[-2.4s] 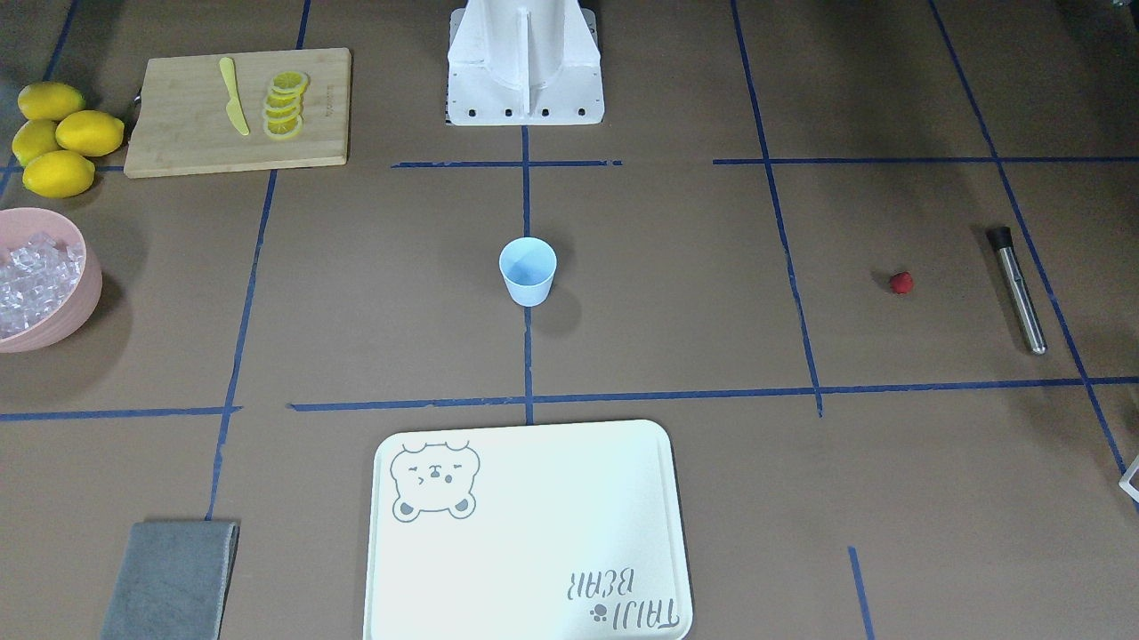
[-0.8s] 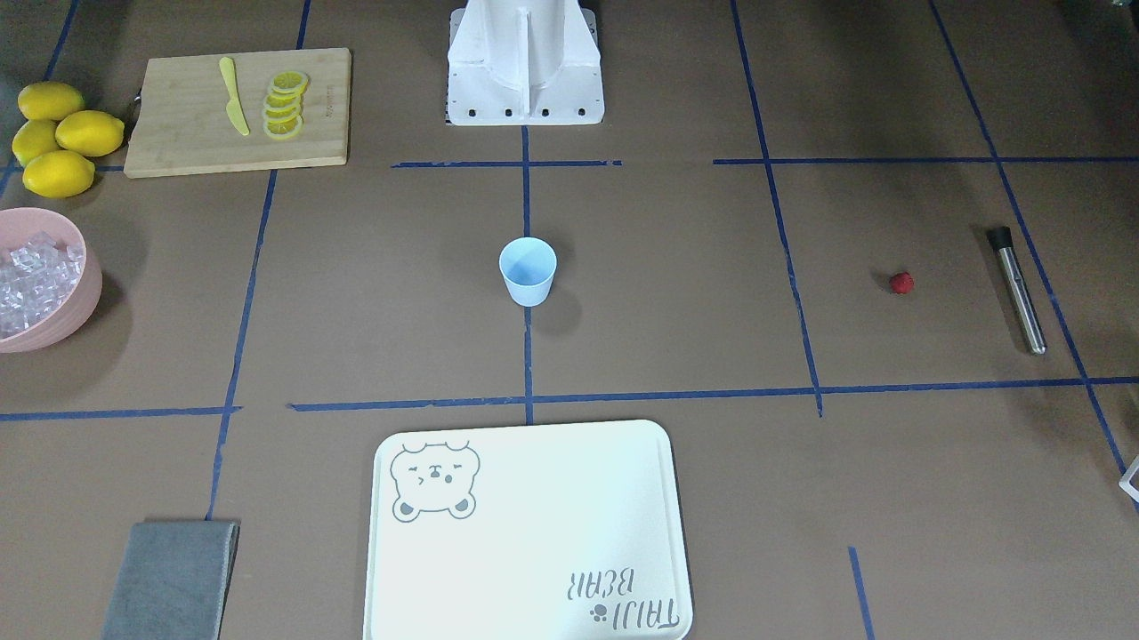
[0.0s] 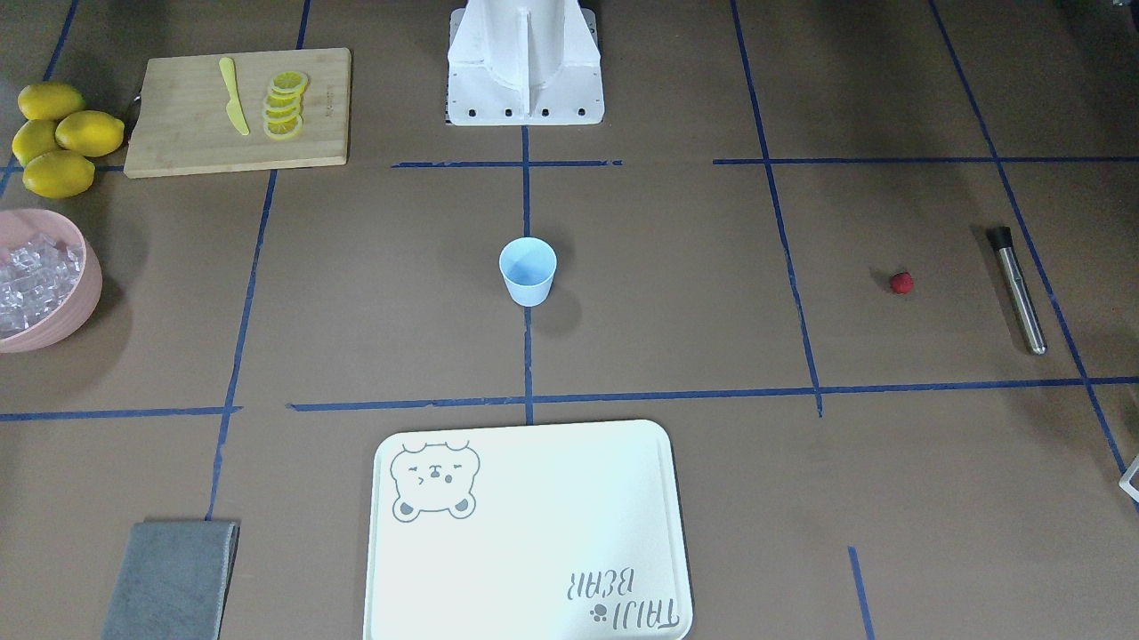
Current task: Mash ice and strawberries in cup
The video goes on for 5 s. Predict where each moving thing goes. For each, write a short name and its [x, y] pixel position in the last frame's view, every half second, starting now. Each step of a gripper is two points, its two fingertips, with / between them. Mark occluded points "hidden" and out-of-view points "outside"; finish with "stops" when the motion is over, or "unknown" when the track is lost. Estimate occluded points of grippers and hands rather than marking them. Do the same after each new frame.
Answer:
robot's right gripper: outside outside outside outside outside outside [6, 267]/outside [7, 269]/outside [9, 271]/outside [11, 271]/outside outside

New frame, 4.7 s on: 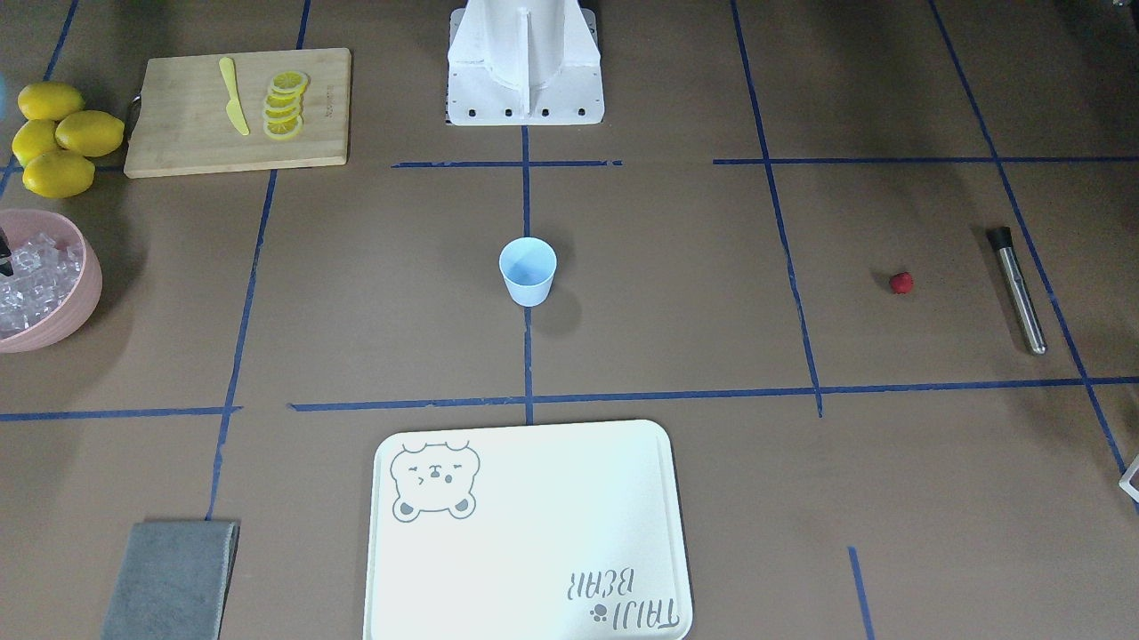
clear ice cube: [5, 274] hidden hidden hidden [168, 237] [294, 241] [419, 245] [519, 250] [523, 258] hidden hidden
robot's right gripper: [9, 272]/outside outside outside outside [180, 237]/[161, 242] [406, 234]/[388, 236] [507, 243]/[490, 244] [528, 252]/[512, 252] [531, 257]/[515, 257] [542, 267]/[526, 267] [543, 270]/[528, 269]

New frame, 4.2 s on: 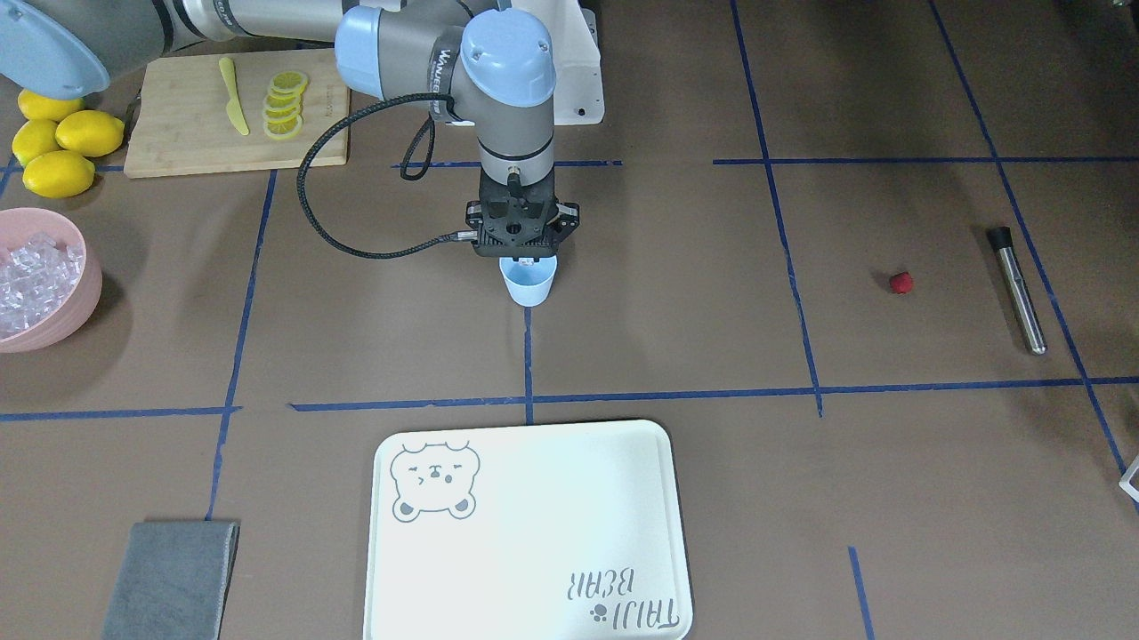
robot's right gripper: [535, 261]/[519, 261] [543, 269]/[527, 269] [547, 268]/[525, 268] [571, 259]/[507, 260] [574, 258]/[508, 259] [541, 253]/[470, 252] [373, 222]/[295, 229] [177, 214]/[94, 225] [62, 206]/outside [37, 216]/outside [36, 238]/outside

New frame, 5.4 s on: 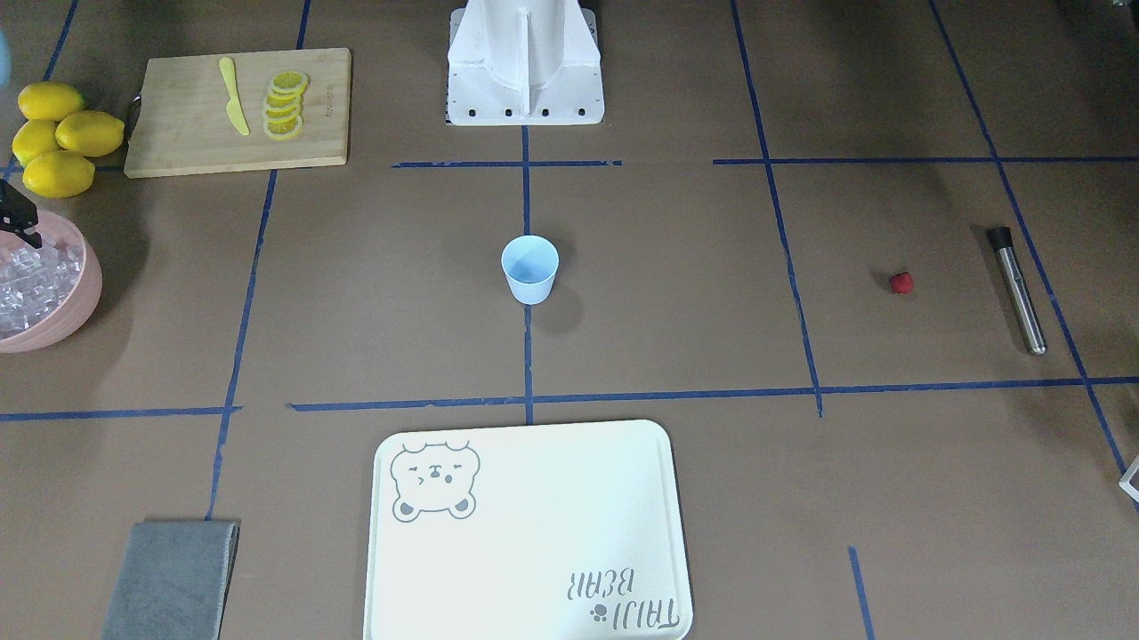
clear ice cube: [34, 254] [34, 254] [34, 254] [34, 254] [34, 254] [112, 245] [215, 233] [319, 221] [403, 230] [477, 250] [524, 263]
robot's right gripper: [38, 244]/outside [52, 247]/outside [49, 251]/[2, 265] [48, 252]/[6, 265] [45, 254]/[28, 260] [33, 230]/[15, 236] [64, 222]/[44, 228] [295, 216]/[277, 219] [461, 227]/[444, 227] [526, 257]/[510, 257] [537, 257]/[521, 257]

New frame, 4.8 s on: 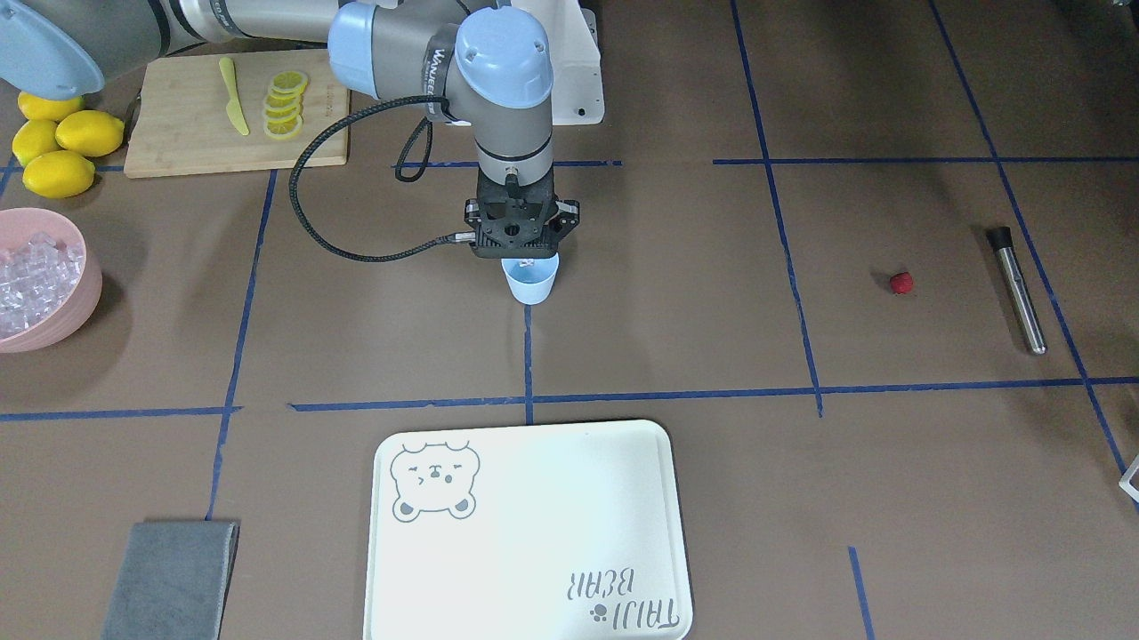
robot's right gripper: [535, 258]/[519, 258] [537, 257]/[521, 257] [543, 255]/[525, 255] [550, 255]/[521, 255] [550, 255]/[521, 255] [566, 249]/[507, 249] [564, 245]/[495, 246] [412, 227]/[336, 229] [195, 199]/[112, 206] [75, 221]/outside [48, 257]/outside

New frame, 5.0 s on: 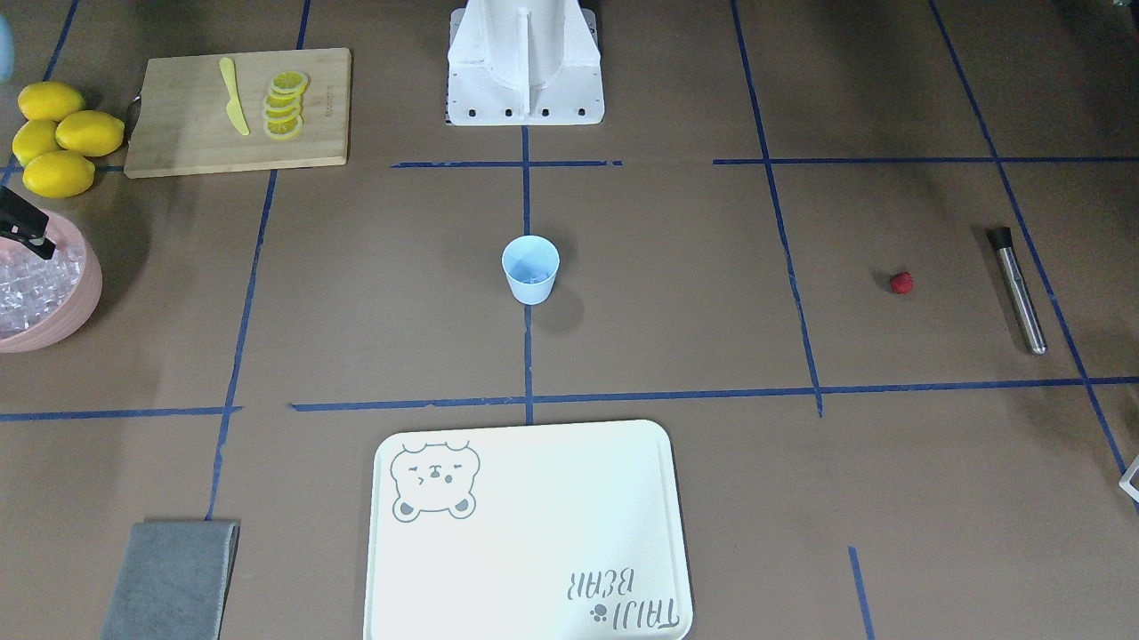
clear ice cube: [16, 297] [16, 297] [16, 297] [16, 297] [16, 297] [16, 297] [16, 297] [9, 295] [3, 294] [27, 277] [139, 269]
robot's right gripper: [49, 255]/outside [41, 275]/outside [37, 287]/outside [35, 290]/outside [35, 295]/outside [29, 297]/outside [30, 297]/outside [21, 300]/outside [14, 293]/outside [22, 268]/[3, 272] [209, 260]/[190, 263]

